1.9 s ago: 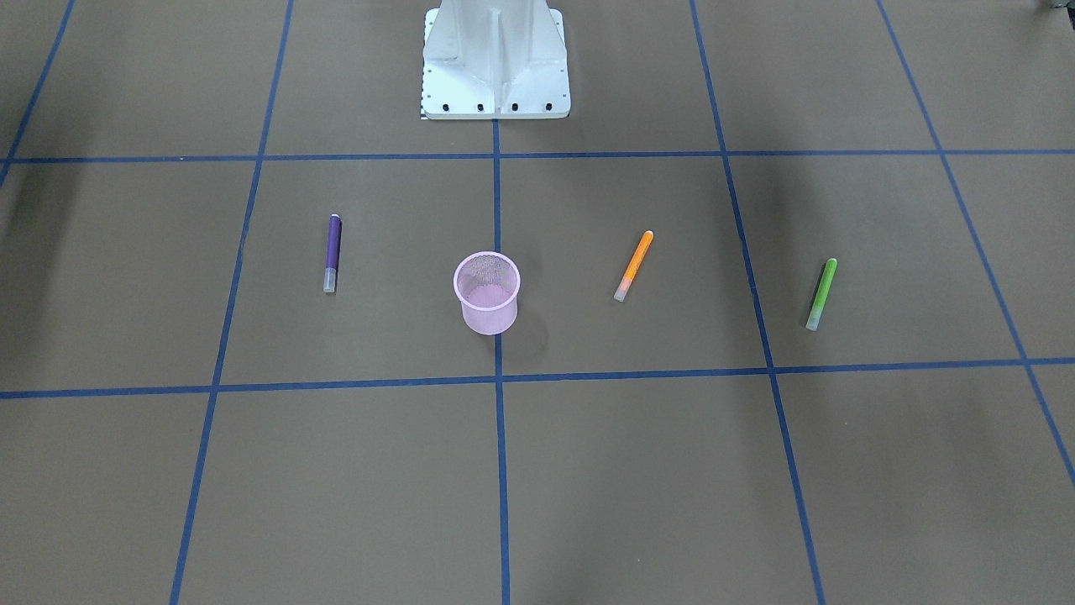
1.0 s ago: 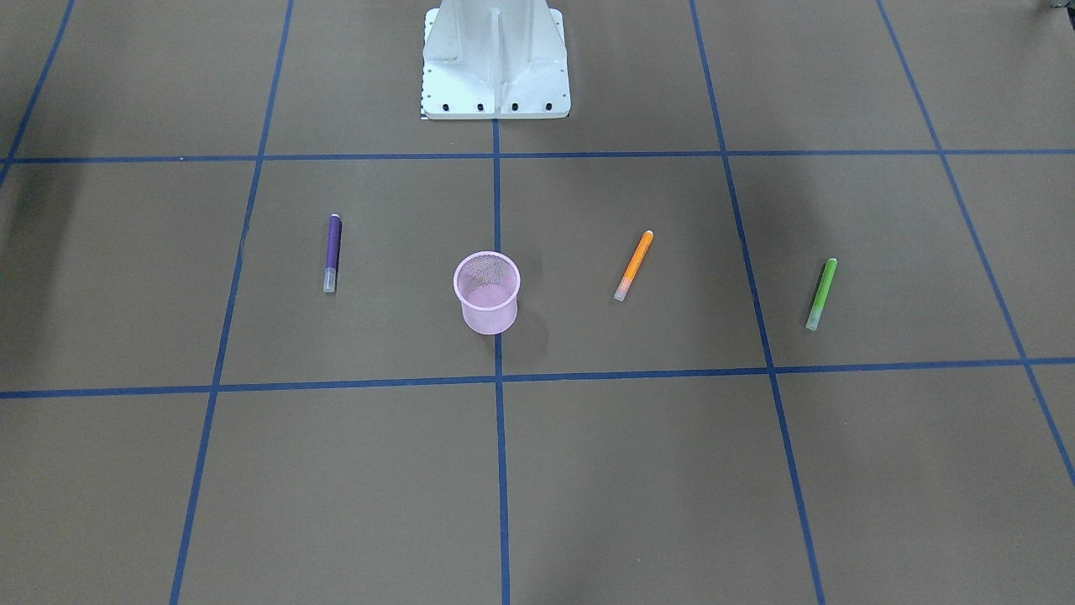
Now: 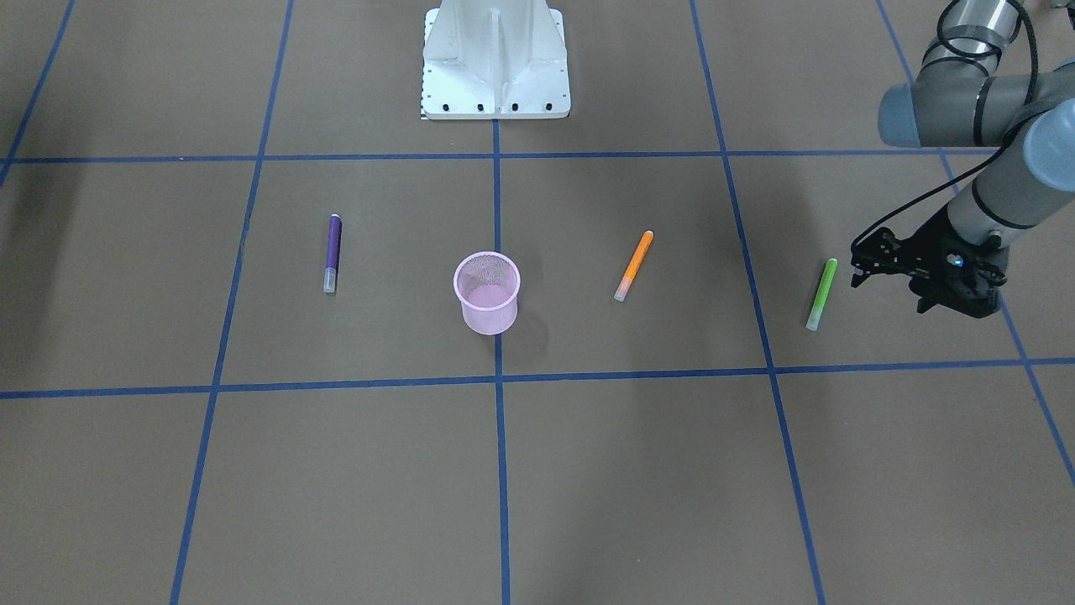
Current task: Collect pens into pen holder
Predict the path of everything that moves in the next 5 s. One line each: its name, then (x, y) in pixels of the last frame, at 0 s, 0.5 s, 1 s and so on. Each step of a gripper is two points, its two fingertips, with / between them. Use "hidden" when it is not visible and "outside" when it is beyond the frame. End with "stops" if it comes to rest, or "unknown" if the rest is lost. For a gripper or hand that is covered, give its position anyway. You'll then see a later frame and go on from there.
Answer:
green pen: (821, 294) (821, 294) (821, 294) (821, 294) (821, 294) (822, 294) (823, 294) (828, 292) (834, 288) (813, 291) (746, 288)
robot's left gripper: (916, 309)/(855, 285) (874, 305)/(818, 283) (850, 314)/(796, 295) (842, 315)/(798, 299) (833, 313)/(804, 303) (831, 313)/(805, 303) (826, 311)/(811, 306) (824, 308)/(814, 305) (832, 303)/(822, 299) (826, 309)/(813, 304) (771, 301)/(757, 295)

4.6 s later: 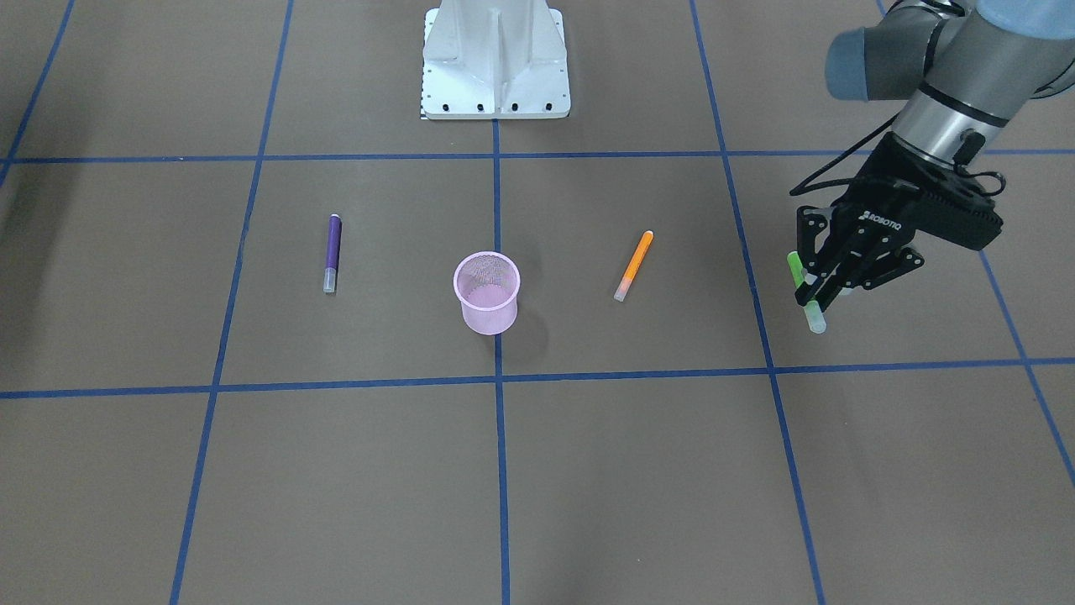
green pen: (806, 292) (723, 286) (639, 280) (556, 274) (526, 283) (496, 292) (483, 296) stops
robot's left gripper: (815, 309)/(801, 305) (748, 297)/(735, 291) (630, 280)/(617, 273) (563, 286)/(551, 278) (506, 295)/(495, 286) (482, 306)/(471, 298) (485, 310)/(474, 303) (484, 309)/(461, 294) (498, 306)/(441, 268) (500, 305)/(443, 265) (526, 306)/(464, 266)

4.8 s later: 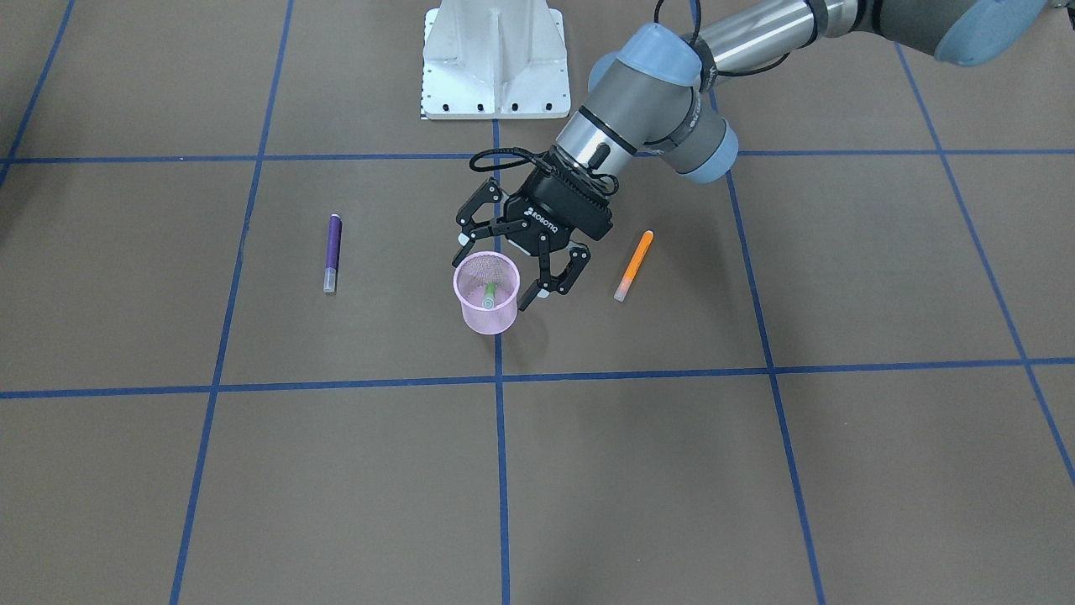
robot's left gripper: (514, 308)/(454, 267) (531, 304)/(469, 265) (538, 306)/(475, 268) (540, 307)/(477, 269) (540, 308)/(478, 270) (541, 308)/(479, 270) (552, 312)/(490, 276) (616, 324)/(553, 290) (679, 323)/(619, 294) (684, 307)/(630, 281) (660, 288)/(609, 261)

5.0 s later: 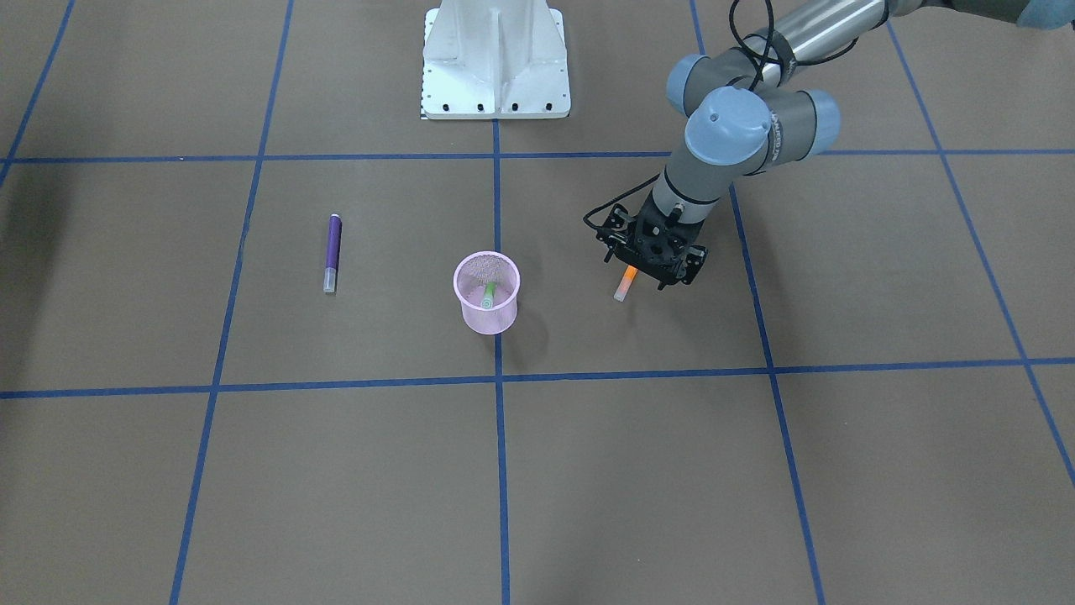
orange pen: (635, 266) (635, 266) (635, 266) (635, 266) (635, 266) (634, 266) (638, 266) (644, 266) (663, 275) (688, 286) (699, 292)
yellow pen: hidden hidden hidden hidden (5, 318) (11, 319) (79, 311) (160, 302) (313, 284) (416, 268) (450, 268)
robot's left gripper: (658, 287)/(608, 260) (651, 279)/(606, 256) (648, 280)/(607, 259) (646, 282)/(606, 262) (640, 285)/(609, 269) (630, 282)/(617, 275) (629, 280)/(620, 275) (644, 280)/(633, 275) (664, 291)/(652, 286) (689, 302)/(676, 297) (700, 309)/(687, 304)
robot's right gripper: outside outside outside outside outside (2, 337)/outside (54, 327)/(39, 337) (199, 303)/(185, 312) (354, 279)/(342, 288) (444, 259)/(432, 268) (472, 269)/(461, 276)

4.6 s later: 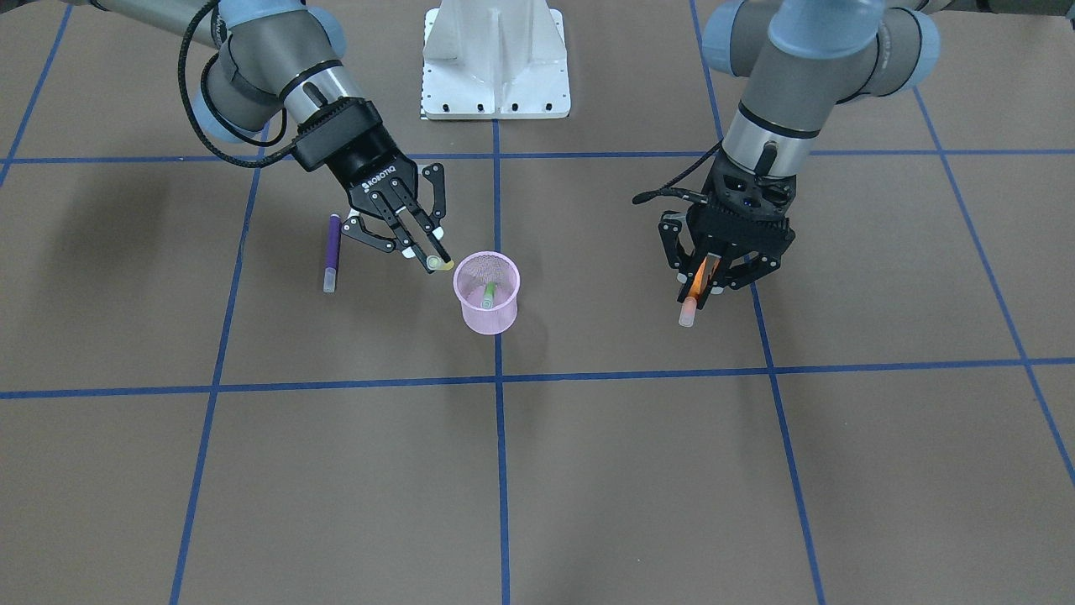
orange pen: (695, 289) (700, 293) (705, 297) (707, 300) (707, 302) (707, 303) (670, 287) (601, 255) (560, 247) (536, 252) (514, 256)
yellow pen: (440, 264) (453, 269) (466, 275) (475, 281) (480, 287) (485, 293) stops
robot's left gripper: (694, 305)/(681, 300) (701, 310)/(688, 305) (706, 313)/(692, 308) (710, 315)/(696, 310) (721, 328)/(707, 322) (721, 325)/(705, 319) (702, 307)/(686, 301) (608, 267)/(594, 260) (563, 244)/(552, 235) (543, 252)/(532, 242) (517, 267)/(506, 257)
robot's right gripper: (450, 262)/(439, 270) (478, 269)/(467, 276) (481, 276)/(470, 283) (495, 266)/(460, 288) (505, 251)/(446, 287) (455, 280)/(391, 300) (389, 303)/(325, 310) (326, 310)/(260, 313) (334, 298)/(272, 302) (357, 282)/(298, 287) (359, 284)/(301, 288)

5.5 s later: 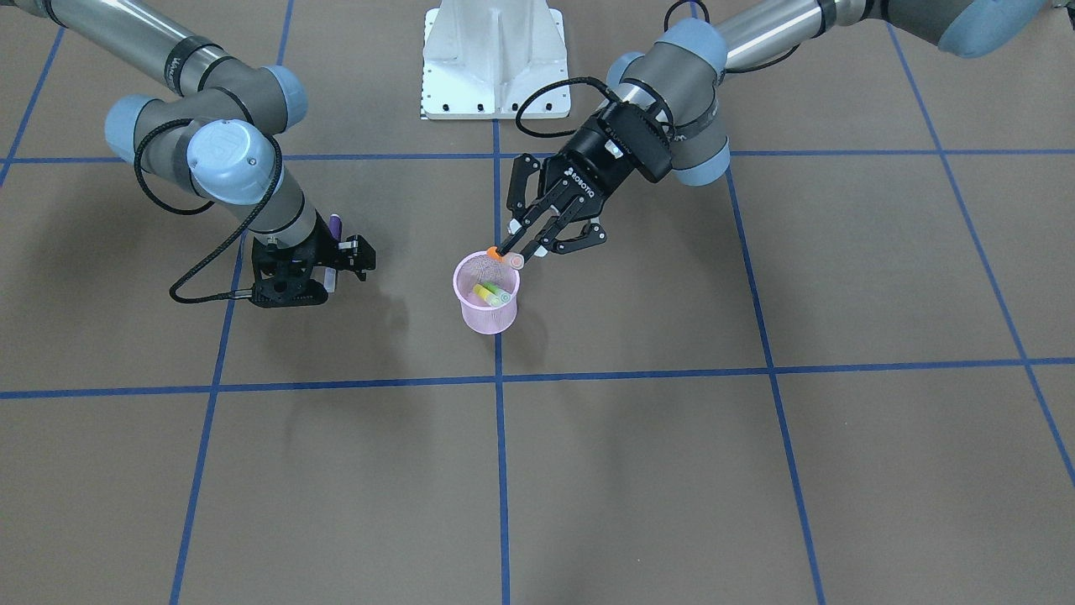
orange pen: (506, 257) (506, 259) (507, 261) (508, 261) (509, 261) (509, 261) (511, 264) (512, 273) (505, 279) (493, 282) (481, 285)
purple pen: (333, 254) (333, 254) (333, 254) (333, 254) (333, 254) (333, 253) (332, 255) (322, 266) (320, 269) stops
robot's left gripper: (509, 268)/(498, 258) (509, 270)/(499, 260) (510, 270)/(500, 260) (511, 271)/(500, 261) (512, 271)/(502, 262) (513, 271)/(502, 262) (514, 273)/(503, 263) (515, 282)/(505, 273) (506, 291)/(496, 282) (480, 289)/(470, 281) (482, 295)/(472, 288)
robot's right gripper: (363, 278)/(306, 282) (363, 271)/(309, 273) (357, 271)/(310, 272) (355, 271)/(311, 272) (349, 271)/(313, 272) (344, 268)/(325, 268) (337, 268)/(327, 268) (328, 280)/(317, 280) (327, 284)/(316, 285) stops

